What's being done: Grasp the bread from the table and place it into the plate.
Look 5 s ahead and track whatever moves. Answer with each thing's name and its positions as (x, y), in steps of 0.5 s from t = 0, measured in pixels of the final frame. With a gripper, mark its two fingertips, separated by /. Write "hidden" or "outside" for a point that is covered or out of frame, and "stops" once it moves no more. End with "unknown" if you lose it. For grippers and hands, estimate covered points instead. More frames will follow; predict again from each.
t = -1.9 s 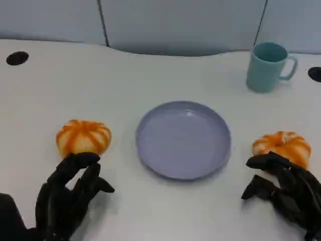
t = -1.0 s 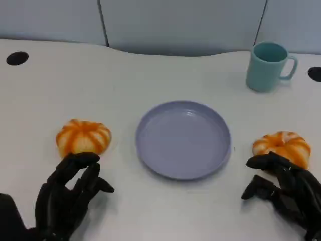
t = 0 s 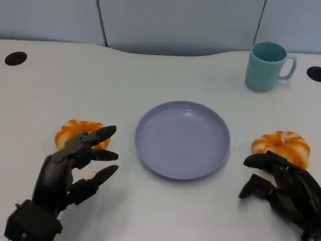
orange striped bread bun: (83, 139) (83, 139) (83, 139) (83, 140) (83, 140) (84, 141) (84, 142) (85, 141) (86, 141) (91, 128) (111, 120)
left gripper: (117, 167)/(115, 129) (104, 161)/(115, 110) (96, 157)/(111, 102) (94, 158)/(104, 112) (93, 159)/(96, 122) (93, 162)/(95, 127) (94, 163)/(97, 130) (94, 161)/(98, 131) (93, 159)/(99, 132) (100, 147)/(103, 121) (117, 139)/(122, 114)
right gripper: (240, 196)/(245, 162) (239, 197)/(244, 163) (239, 199)/(243, 164) (240, 201)/(244, 166) (240, 203)/(245, 168) (243, 210)/(248, 174) (245, 215)/(250, 180) (246, 217)/(251, 181) (248, 219)/(253, 183) (245, 214)/(250, 179) (244, 210)/(249, 175)

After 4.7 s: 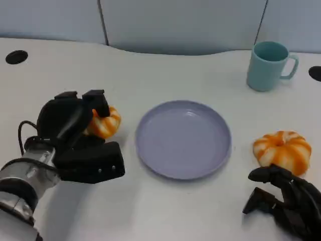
orange striped bread bun: (94, 122) (122, 119) (149, 116) (172, 116) (174, 127) (175, 139) (177, 146) stops
left gripper: (103, 141)/(105, 115) (126, 138)/(134, 114) (149, 135)/(162, 112) (168, 134)/(186, 110) (170, 139)/(192, 111) (172, 144)/(198, 112) (177, 145)/(202, 104) (183, 137)/(199, 84) (158, 131)/(165, 84) (127, 126)/(137, 91) (112, 143)/(120, 121)
right gripper: (244, 212)/(249, 177) (244, 209)/(249, 174) (245, 206)/(249, 171) (245, 204)/(249, 169) (244, 205)/(249, 170) (244, 207)/(248, 172) (244, 207)/(248, 172) (243, 207)/(248, 172) stops

